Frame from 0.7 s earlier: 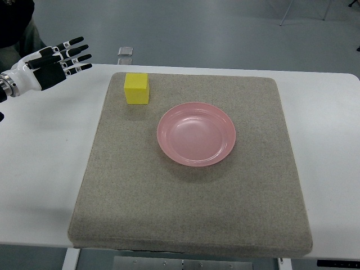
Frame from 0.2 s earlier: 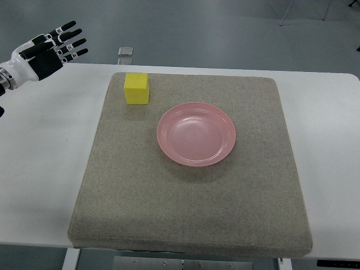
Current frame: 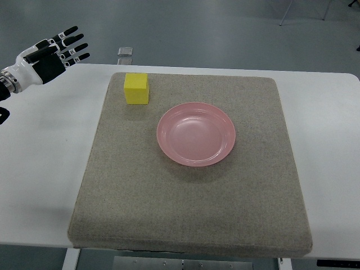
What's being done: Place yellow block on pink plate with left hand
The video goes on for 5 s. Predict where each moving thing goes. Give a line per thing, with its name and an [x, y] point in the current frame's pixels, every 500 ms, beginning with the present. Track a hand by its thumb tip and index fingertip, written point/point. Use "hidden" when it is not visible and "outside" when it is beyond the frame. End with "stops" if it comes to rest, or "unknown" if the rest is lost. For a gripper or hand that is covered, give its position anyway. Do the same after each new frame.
yellow block: [137, 88] [137, 88] [137, 88] [137, 88] [137, 88] [139, 84] [142, 77] [159, 84] [182, 104] [195, 121] [202, 134]
black and white robot hand: [75, 39]/[77, 28] [96, 61]/[103, 39] [116, 84]/[128, 50] [130, 99]/[141, 64] [136, 99]/[145, 72] [140, 91]/[147, 69] [143, 82]/[150, 61] [155, 88]/[169, 67] [176, 110]/[196, 89] [187, 126]/[212, 106] [190, 138]/[220, 118]

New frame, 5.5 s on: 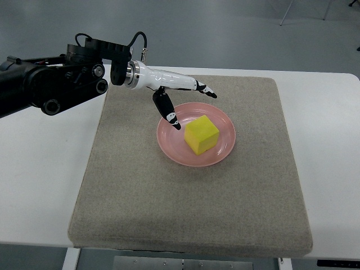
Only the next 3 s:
black and white robot hand: [180, 129]/[217, 97] [156, 79]/[180, 37] [124, 42]/[127, 6] [99, 34]/[95, 5] [91, 43]/[90, 15] [102, 57]/[101, 30] [99, 59]/[94, 34]

